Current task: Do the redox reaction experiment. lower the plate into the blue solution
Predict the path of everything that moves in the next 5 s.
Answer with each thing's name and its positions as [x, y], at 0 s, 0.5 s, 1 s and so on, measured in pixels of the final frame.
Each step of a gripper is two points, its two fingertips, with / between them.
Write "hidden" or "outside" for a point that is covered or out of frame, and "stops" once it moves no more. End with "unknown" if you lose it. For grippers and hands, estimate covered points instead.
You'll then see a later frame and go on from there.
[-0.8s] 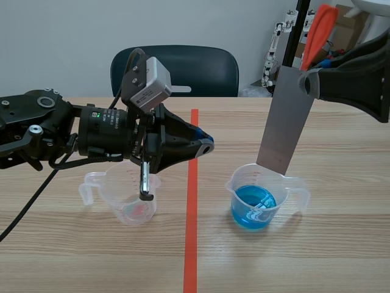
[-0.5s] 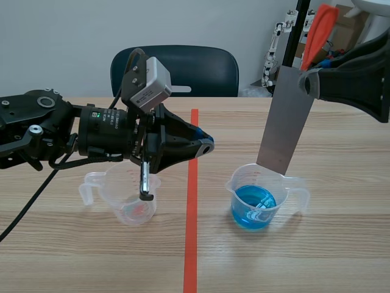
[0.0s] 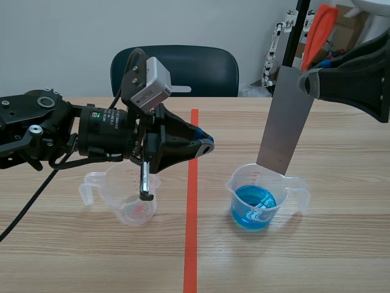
metal plate with orange loop: [288, 114] [288, 114] [288, 112] [287, 109] [287, 106] [284, 108] [272, 130] [273, 150] [268, 171] [268, 179] [267, 181]
robot's left gripper: [209, 146]/[209, 146] [209, 146]/[209, 146] [181, 149]/[181, 149] [60, 159]/[60, 159] outside outside outside [94, 264]/outside [94, 255]/outside [95, 253]/outside [95, 253]/outside
robot's right gripper: [308, 79]/[309, 79] [308, 79]/[309, 79] [308, 78]/[308, 77] [308, 75]/[308, 74] [308, 71]/[309, 71] [310, 72]/[310, 72] [291, 97]/[291, 97] [288, 129]/[289, 129] [284, 150]/[284, 150] [282, 161]/[282, 161] [279, 165]/[280, 165]

